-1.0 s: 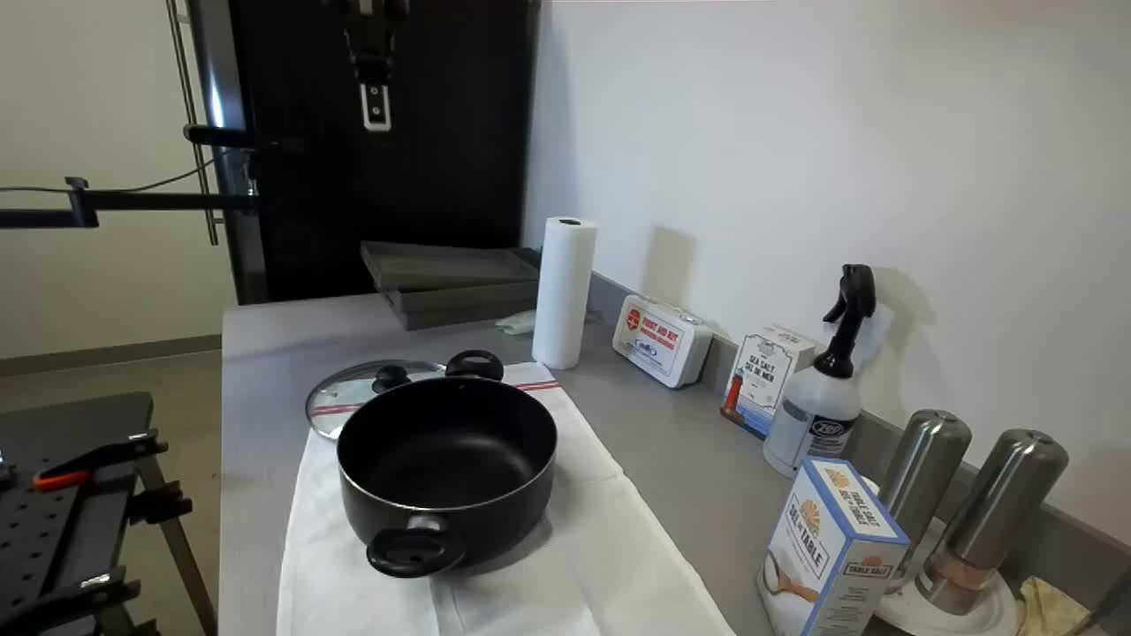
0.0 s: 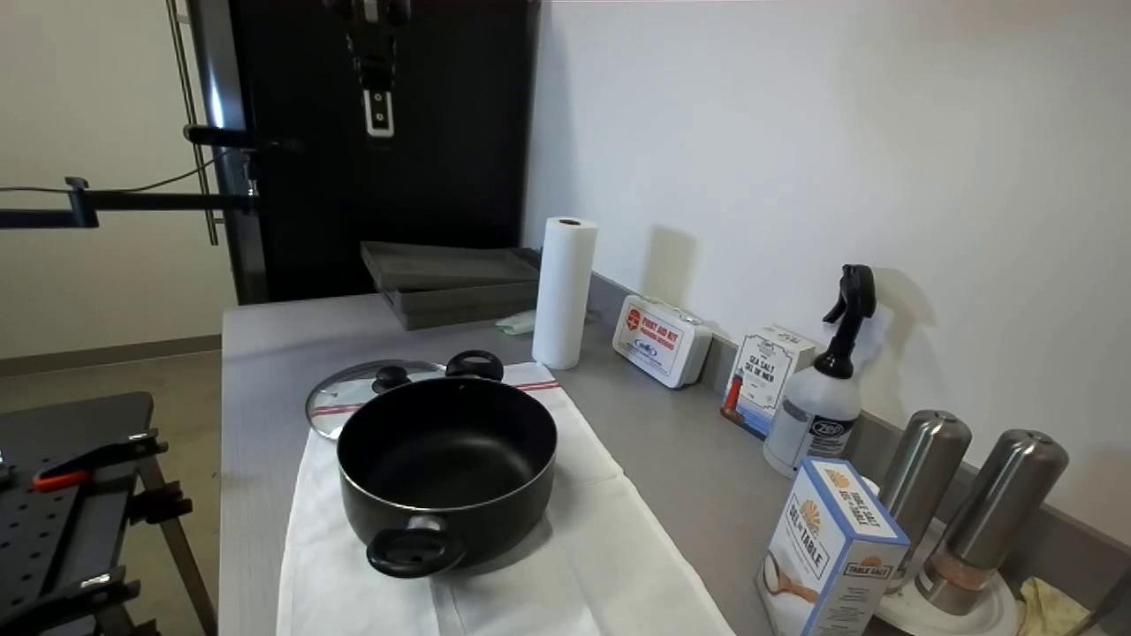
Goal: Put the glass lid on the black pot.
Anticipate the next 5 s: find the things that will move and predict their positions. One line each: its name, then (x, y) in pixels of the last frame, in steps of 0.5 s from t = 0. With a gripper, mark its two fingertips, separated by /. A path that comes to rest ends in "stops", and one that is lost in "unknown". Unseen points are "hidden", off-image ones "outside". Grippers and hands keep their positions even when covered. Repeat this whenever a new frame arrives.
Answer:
glass lid with black knob: (384, 401) (384, 401) (384, 401) (384, 401) (384, 401) (384, 401) (384, 401) (385, 401) (387, 401) (380, 388) (380, 357)
gripper: (384, 137)/(384, 149) (404, 204)/(382, 196) (400, 271)/(367, 252) (404, 317)/(365, 296) (408, 347)/(366, 327) (405, 367)/(361, 346) (408, 379)/(363, 360) (408, 389)/(366, 371) (405, 387)/(380, 376) (398, 375)/(373, 365) (396, 341)/(370, 332)

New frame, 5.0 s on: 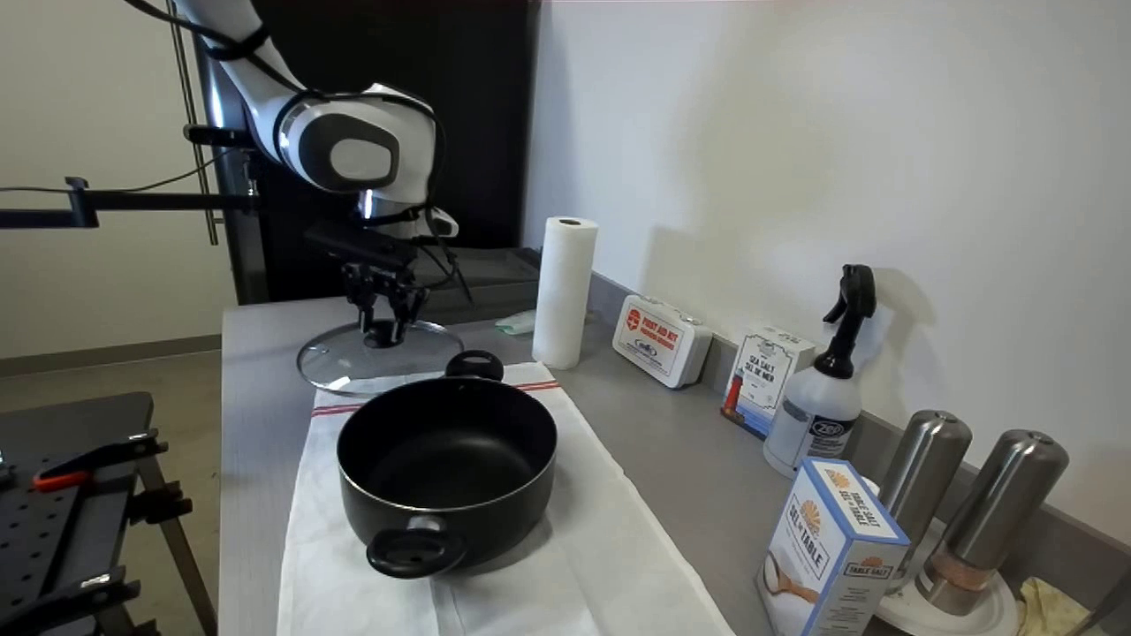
glass lid with black knob: (380, 357) (393, 335) (418, 345) (440, 364) (446, 383) (440, 400) (435, 417) (440, 426) (445, 436) stops
gripper: (396, 341)/(370, 332) (407, 317)/(380, 309) (431, 322)/(405, 312) (455, 348)/(431, 335) (457, 364)/(437, 346) (449, 383)/(432, 360) (443, 396)/(429, 371) (448, 406)/(433, 381) (453, 416)/(438, 392) stops

